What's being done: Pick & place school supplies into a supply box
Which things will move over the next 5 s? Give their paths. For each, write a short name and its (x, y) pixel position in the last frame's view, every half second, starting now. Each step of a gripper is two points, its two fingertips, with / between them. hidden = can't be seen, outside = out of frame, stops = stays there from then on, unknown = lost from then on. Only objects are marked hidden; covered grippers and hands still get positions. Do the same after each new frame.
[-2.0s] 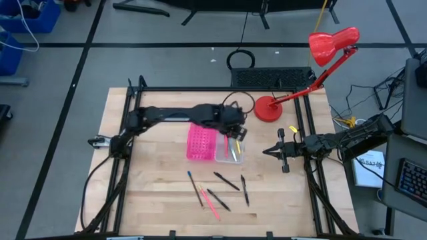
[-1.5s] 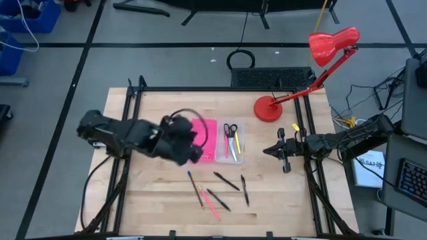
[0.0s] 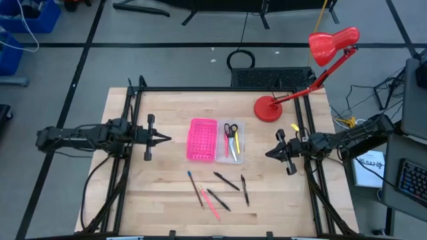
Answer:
dark gray pen: (245, 190) (245, 190) (245, 190) (245, 190) hidden hidden hidden hidden hidden hidden (238, 172)
robot's left gripper: (172, 138)/(172, 138) (164, 145)/(164, 145) (167, 146)/(167, 146) (169, 138)/(169, 139) stops
robot's right gripper: (265, 154)/(265, 154) (263, 146)/(263, 146) (262, 147)/(262, 147) (257, 148)/(257, 148) (244, 191)/(244, 191) (244, 200)/(245, 200) (242, 200)/(250, 197) (246, 196)/(252, 194) (250, 194)/(251, 193) (247, 195)/(248, 195) (241, 184)/(242, 184)

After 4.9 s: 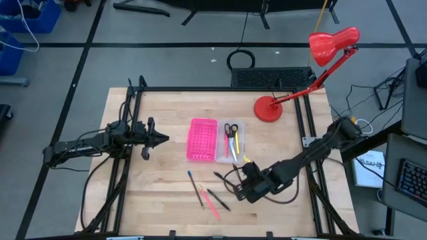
dark gray pen: (240, 179) (231, 143) stops
robot's right gripper: (241, 188)/(242, 187) (232, 147)/(233, 147) (228, 147)/(229, 147) (226, 146)/(230, 145) (229, 141)/(233, 138) (231, 167)/(231, 167) (220, 198)/(220, 198) (228, 193)/(229, 192) (228, 195)/(232, 188) (233, 190)/(237, 186) (233, 190)/(234, 189)

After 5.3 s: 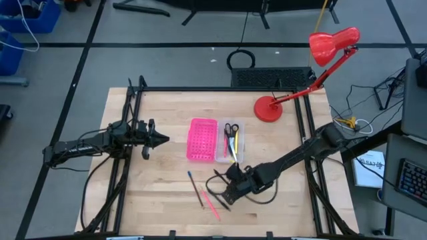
black pen: (225, 180) (226, 160) (226, 140) (223, 142) stops
robot's left gripper: (170, 138)/(169, 140) (170, 138)/(169, 140) (170, 139)/(169, 140) (170, 139)/(169, 141) (170, 139)/(169, 141) (169, 136)/(169, 137) (169, 129)/(169, 130) (170, 129)/(170, 130) (169, 117)/(169, 118) (188, 137)/(189, 139) (204, 164)/(203, 165)
robot's right gripper: (229, 187)/(230, 187) (232, 155)/(232, 155) (229, 146)/(230, 146) (226, 149)/(227, 148) (224, 144)/(227, 143) (233, 147)/(234, 145) (249, 146)/(249, 146) (258, 146)/(258, 146) (261, 145)/(261, 145) stops

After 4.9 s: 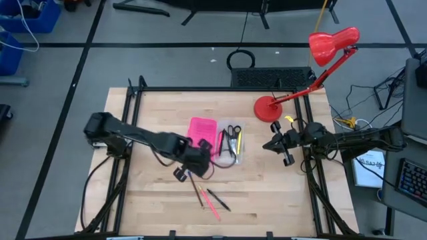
pencil with blue eraser: (195, 189) (195, 189) (195, 189) (195, 189) (195, 189) (196, 189) (203, 179) (214, 162) (227, 149) (225, 143) (224, 141)
robot's left gripper: (203, 163)/(202, 164) (202, 170)/(200, 171) (195, 173)/(189, 177) (192, 174)/(185, 178) (193, 173)/(188, 176) (192, 176)/(191, 177) (191, 172)/(190, 173) (212, 150)/(212, 150) (227, 132)/(227, 132) (228, 129)/(227, 129) (226, 128)/(225, 128)

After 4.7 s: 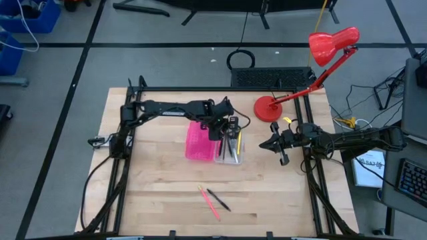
robot's left gripper: (227, 127)/(227, 127) (226, 127)/(224, 127) (229, 127)/(224, 127) (233, 126)/(226, 127) (233, 126)/(226, 127) (227, 137)/(222, 140) (204, 181)/(203, 182) (206, 188)/(202, 190) (207, 188)/(200, 195) (205, 190)/(200, 194) (202, 192)/(201, 193)

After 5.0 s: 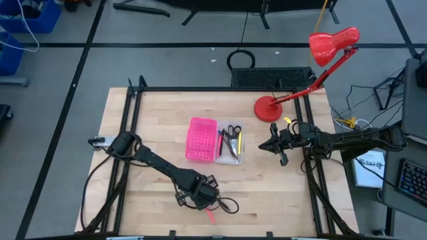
pink pen: (205, 207) (204, 187) (225, 145) (224, 138) (229, 141) stops
robot's left gripper: (202, 192)/(201, 193) (205, 172)/(204, 172) (225, 133)/(225, 133) (225, 129)/(224, 129) (228, 129)/(224, 130) (202, 133)/(201, 133) (188, 139)/(188, 140) (174, 136)/(174, 136) (167, 142)/(167, 142) (166, 138)/(166, 138) (171, 134)/(171, 135)

